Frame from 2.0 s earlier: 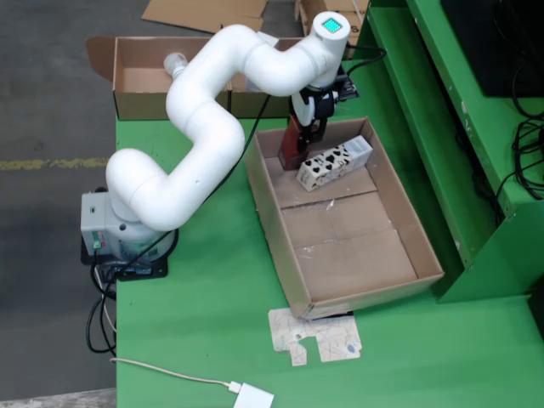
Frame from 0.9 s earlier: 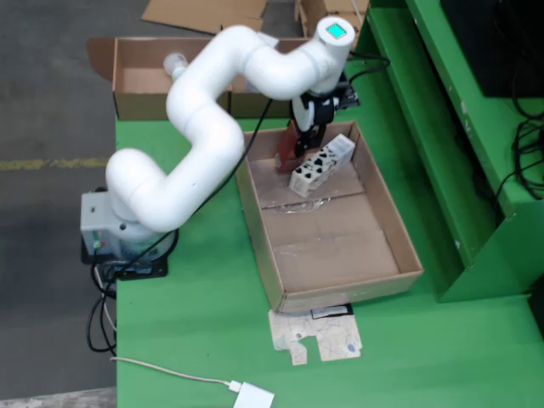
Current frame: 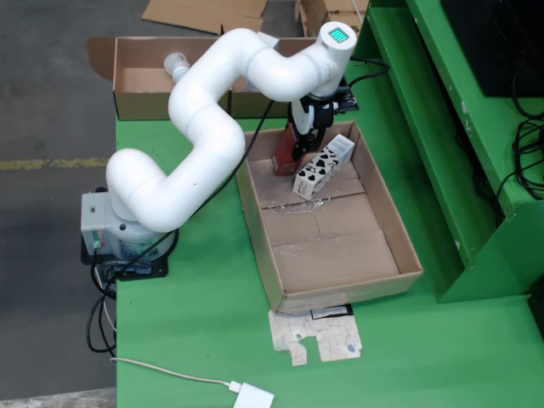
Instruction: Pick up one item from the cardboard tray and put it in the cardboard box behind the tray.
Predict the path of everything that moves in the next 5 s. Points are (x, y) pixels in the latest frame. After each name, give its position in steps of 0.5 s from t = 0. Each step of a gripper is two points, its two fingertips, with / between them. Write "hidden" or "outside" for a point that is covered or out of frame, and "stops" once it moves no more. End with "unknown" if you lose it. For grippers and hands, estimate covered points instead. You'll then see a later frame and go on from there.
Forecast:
small red carton: (287, 150) (286, 149) (294, 122) (301, 102) (303, 87) (307, 72) (310, 57) (314, 40) (318, 20) (318, 17) (315, 24)
black two-finger gripper: (296, 159)/(286, 146) (295, 158)/(286, 145) (300, 131)/(291, 119) (306, 110)/(298, 99) (308, 93)/(301, 82) (311, 76)/(305, 67) (315, 60)/(309, 52) (319, 43)/(314, 35) (322, 24)/(319, 17) (322, 21)/(319, 14) (319, 27)/(316, 20)

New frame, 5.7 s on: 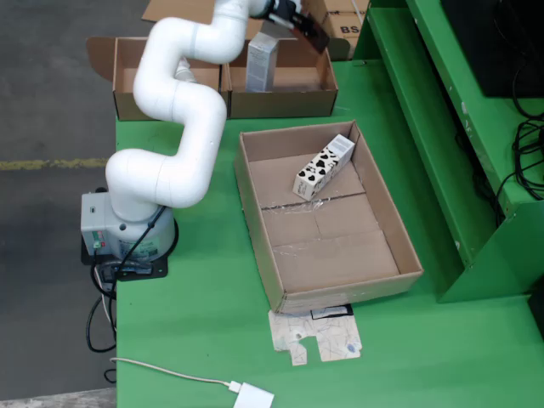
small red carton: (310, 34) (312, 45) (311, 49) (311, 54) (311, 54) (311, 54) (311, 54) (308, 58) (294, 77) stops
black two-finger gripper: (315, 36)/(313, 29) (316, 46)/(314, 39) (315, 50)/(313, 43) (314, 54)/(313, 47) (314, 54)/(313, 47) (314, 54)/(313, 47) (314, 54)/(313, 47) (316, 54)/(314, 46) (320, 56)/(318, 43) stops

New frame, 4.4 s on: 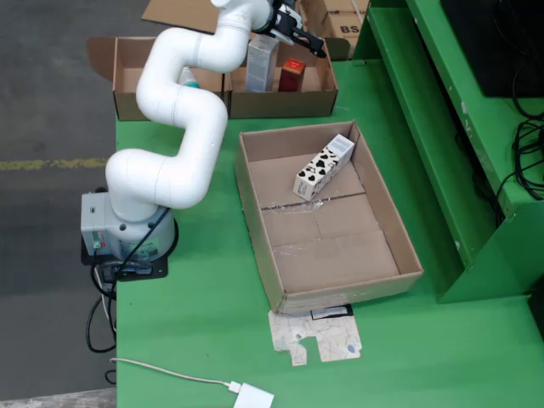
black two-finger gripper: (324, 57)/(322, 43) (324, 57)/(322, 43) (324, 55)/(322, 42) (324, 47)/(322, 34) (324, 39)/(322, 26) (327, 26)/(325, 14) (352, 44)/(347, 33) (381, 72)/(375, 61) (409, 111)/(396, 103) (419, 138)/(398, 136) (403, 134)/(384, 136)

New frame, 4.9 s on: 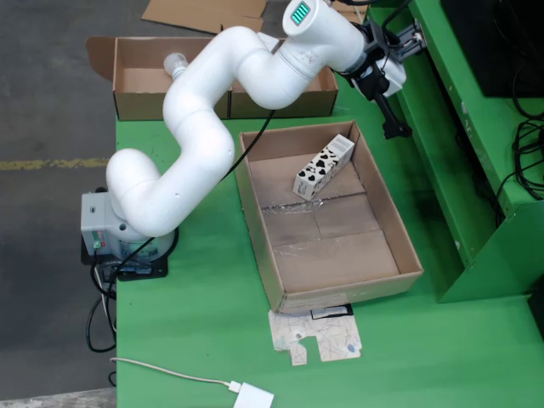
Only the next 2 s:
black two-finger gripper: (409, 134)/(388, 136) (377, 134)/(366, 138) (360, 152)/(351, 155) (342, 168)/(331, 171) (327, 179)/(314, 184)

